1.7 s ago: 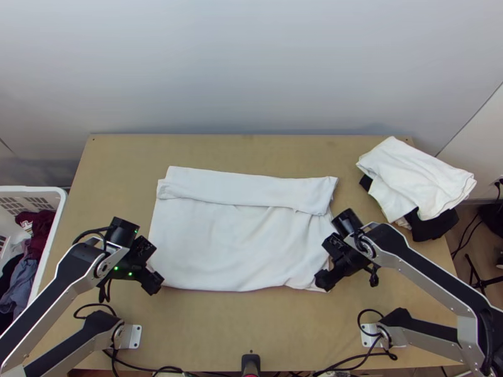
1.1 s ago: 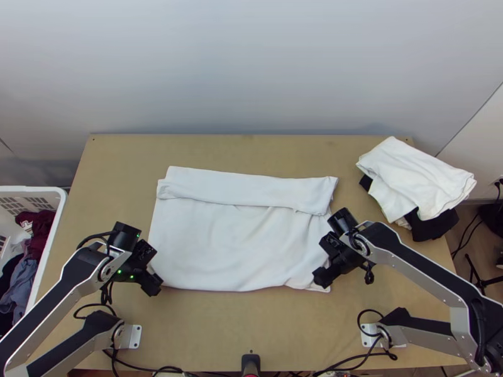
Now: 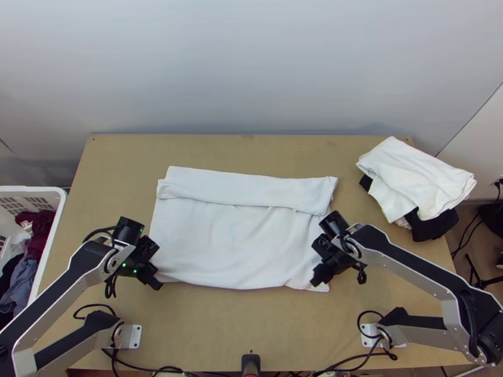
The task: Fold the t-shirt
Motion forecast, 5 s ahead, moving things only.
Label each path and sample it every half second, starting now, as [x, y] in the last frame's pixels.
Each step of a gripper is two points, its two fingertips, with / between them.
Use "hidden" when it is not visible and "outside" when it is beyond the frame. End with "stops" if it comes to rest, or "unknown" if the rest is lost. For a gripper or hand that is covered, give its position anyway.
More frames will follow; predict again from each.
white t-shirt: [242, 230] [243, 231] [244, 228] [245, 221] [245, 214] [246, 211] stops
robot's left gripper: [152, 269]/[156, 272] [150, 267]/[150, 267] [148, 262]/[148, 262] [149, 228]/[149, 228] [160, 205]/[160, 205] [166, 193]/[166, 193] [159, 185]/[176, 193] [141, 176]/[161, 183] [137, 178]/[159, 183] [134, 183]/[157, 186] [133, 195]/[156, 194]
robot's right gripper: [314, 279]/[319, 274] [320, 279]/[320, 278] [323, 279]/[324, 278] [324, 242]/[324, 242] [323, 223]/[323, 222] [324, 215]/[325, 215] [324, 213]/[332, 211] [330, 210]/[350, 207] [336, 214]/[358, 213] [333, 217]/[356, 215] [330, 215]/[340, 213]

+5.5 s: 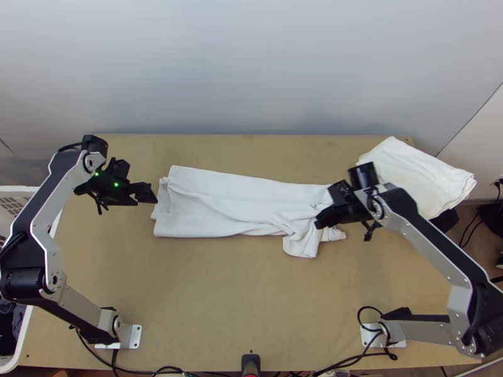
robot's left gripper: [137, 205]/[158, 203] [138, 207]/[159, 205] [142, 207]/[162, 205] [143, 208]/[164, 205] [145, 202]/[165, 199] [152, 198]/[171, 194] [153, 199]/[172, 195] [157, 200]/[175, 197] [163, 201]/[181, 195] [177, 203]/[193, 197] [188, 202]/[190, 202]
robot's right gripper: [314, 218]/[315, 218] [306, 214]/[306, 214] [316, 194]/[316, 193] [326, 198]/[331, 197] [316, 205]/[316, 205] [306, 212]/[306, 212] [304, 214]/[304, 214] [304, 215]/[304, 215] [304, 216]/[304, 216] stops

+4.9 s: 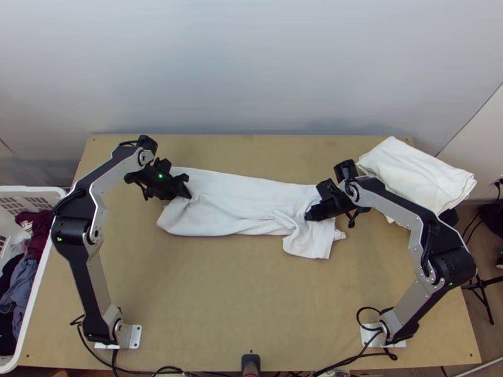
white t-shirt: [251, 210] [251, 210] [257, 210] [273, 211] [290, 212] [296, 214] stops
robot's left gripper: [186, 203]/[192, 201] [188, 200]/[190, 199] [194, 191]/[195, 190] [239, 184]/[241, 183] [289, 187]/[291, 187] [316, 205]/[318, 205] [314, 211]/[329, 207] [318, 206]/[333, 202] [274, 208]/[289, 208] [259, 206]/[267, 205] [271, 206]/[271, 206]
robot's right gripper: [304, 219]/[304, 219] [302, 220]/[302, 220] [312, 211]/[312, 211] [336, 213]/[336, 213] [347, 221]/[347, 221] [351, 227]/[351, 227] [353, 227]/[353, 227] [352, 229]/[353, 229] [350, 226]/[350, 226] [332, 219]/[332, 219] [312, 209]/[313, 209]

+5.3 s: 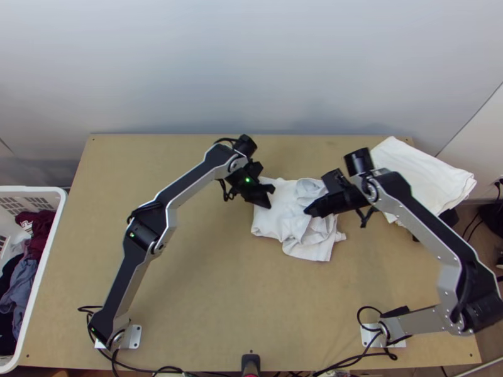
white t-shirt: [298, 216] [300, 216] [302, 216] [302, 216] [302, 216] [301, 216] [296, 215] [298, 199] [342, 149] [388, 129] [398, 150]
robot's left gripper: [271, 210]/[271, 210] [271, 213]/[271, 213] [271, 215]/[271, 215] [261, 210]/[277, 213] [233, 190]/[252, 194] [217, 193]/[236, 196] [206, 198]/[226, 202] [196, 196]/[216, 199] [188, 202]/[208, 205] stops
robot's right gripper: [302, 212]/[302, 212] [316, 215]/[316, 215] [361, 224]/[361, 224] [347, 223]/[363, 223] [339, 215]/[356, 220] [330, 212]/[343, 218] [308, 217]/[319, 221] [305, 199]/[306, 199] [337, 136]/[338, 136] [394, 115]/[395, 116] [425, 151]/[426, 152]

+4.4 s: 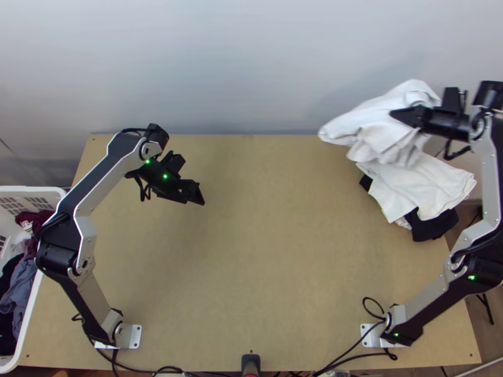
white t-shirt: [386, 125] [396, 145] [405, 166] [409, 179] [407, 179] [407, 179] [407, 179] [402, 180] [406, 180] [410, 180] [410, 183]
robot's left gripper: [185, 203]/[204, 205] [189, 204]/[207, 206] [189, 210]/[207, 211] [192, 211]/[209, 213] [195, 210]/[213, 213] [195, 209]/[215, 211] [174, 218]/[194, 218] [164, 225]/[185, 225] [163, 228]/[183, 228] [160, 231]/[181, 232] [157, 237]/[178, 238]
robot's right gripper: [386, 112]/[387, 112] [423, 141]/[424, 142] [422, 184]/[423, 185] [433, 181]/[439, 197] [458, 176]/[465, 192] [458, 165]/[459, 166] [409, 166]/[409, 166] [399, 177]/[399, 177] [400, 179]/[409, 184] [406, 171]/[417, 174] [417, 174]/[429, 175]

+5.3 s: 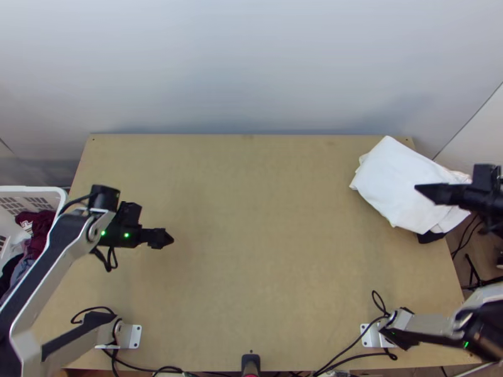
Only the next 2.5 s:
robot's left gripper: [153, 240]/[174, 242] [140, 224]/[163, 228] [123, 217]/[149, 223] [113, 223]/[141, 228] [115, 226]/[142, 230] [116, 226]/[143, 231]
robot's right gripper: [411, 185]/[430, 185] [390, 210]/[421, 205] [382, 216]/[417, 212] [384, 221]/[421, 219] [370, 227]/[405, 222] [370, 228]/[404, 223]

